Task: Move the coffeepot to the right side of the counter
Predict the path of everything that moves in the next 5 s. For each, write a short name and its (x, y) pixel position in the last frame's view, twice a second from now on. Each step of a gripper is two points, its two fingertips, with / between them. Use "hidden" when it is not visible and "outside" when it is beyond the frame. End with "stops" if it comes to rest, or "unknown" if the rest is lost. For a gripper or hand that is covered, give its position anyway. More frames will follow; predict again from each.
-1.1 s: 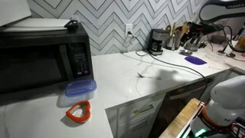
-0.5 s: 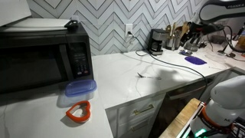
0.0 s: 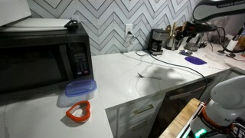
gripper: (187, 42)/(177, 44) (175, 42)/(165, 43) (168, 43)/(159, 43) (166, 44)/(157, 43) (165, 44)/(156, 44) (164, 44)/(156, 44) (164, 44)/(156, 44) (162, 44)/(158, 44) (161, 44)/(158, 44) (161, 44)/(158, 44) (163, 44)/(160, 44)

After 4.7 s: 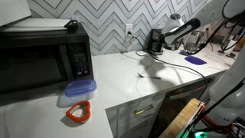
glass coffeepot with black handle: (155, 46) (158, 46) (162, 46) (166, 45) (170, 45) (177, 47) (178, 49) (179, 52) (177, 52) stops
gripper: (161, 44)/(158, 44) (164, 44)/(161, 44) (165, 45)/(162, 45) (167, 44)/(164, 44) (175, 43)/(172, 43) (182, 45)/(179, 44) (183, 48)/(180, 47) (184, 50)/(181, 49) (182, 49)/(179, 48) stops

